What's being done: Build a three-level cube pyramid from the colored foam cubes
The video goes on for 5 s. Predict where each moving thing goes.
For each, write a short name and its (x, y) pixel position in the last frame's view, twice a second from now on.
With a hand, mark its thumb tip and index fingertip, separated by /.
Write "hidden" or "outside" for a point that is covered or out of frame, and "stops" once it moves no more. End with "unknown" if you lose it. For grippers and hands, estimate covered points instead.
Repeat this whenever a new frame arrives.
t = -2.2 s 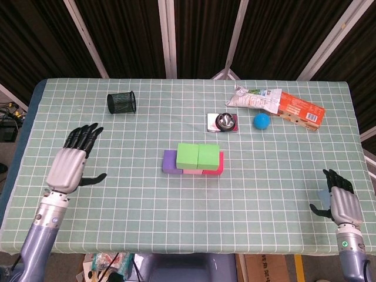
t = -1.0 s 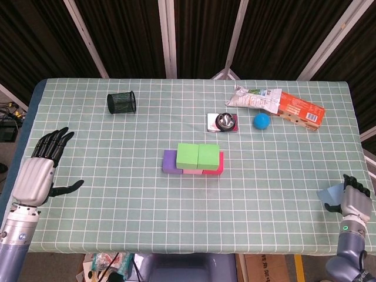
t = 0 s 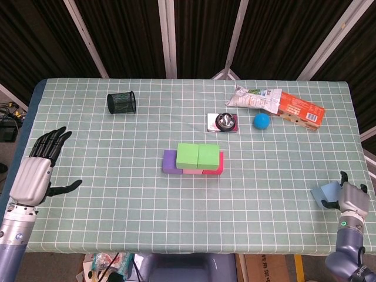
light blue foam cube: (327, 194) (305, 190) (285, 185) (278, 181) (278, 181) (277, 182) (277, 182) (277, 180) (278, 165) (259, 148) (228, 142)
right robot hand: (323, 200)/(341, 172) (303, 197)/(313, 165) (286, 195)/(285, 159) (280, 191)/(274, 156) (281, 192)/(276, 157) (280, 193)/(282, 157) (277, 191)/(280, 158) (276, 190)/(279, 156) (277, 175)/(279, 138) (259, 159)/(258, 119) (229, 153)/(225, 111)

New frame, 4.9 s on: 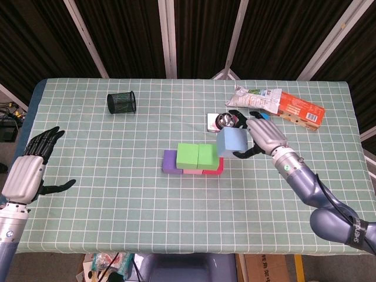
light blue foam cube: (232, 142) (210, 143) (207, 145) (209, 146) (209, 147) (204, 149) stops
right robot hand: (233, 153)/(229, 111) (211, 154)/(208, 113) (207, 156)/(203, 115) (208, 157)/(204, 116) (207, 157)/(205, 118) (203, 159)/(200, 119) stops

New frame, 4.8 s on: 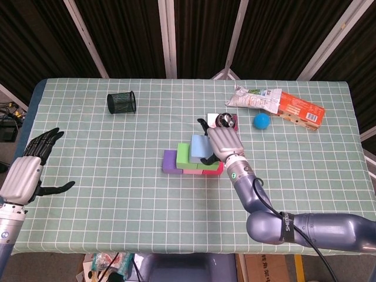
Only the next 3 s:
right robot hand: (201, 159)/(197, 119) (200, 159)/(197, 120) (200, 159)/(197, 120) (200, 160)/(197, 122) (201, 160)/(196, 122) (201, 167)/(196, 128) (230, 167)/(231, 127)

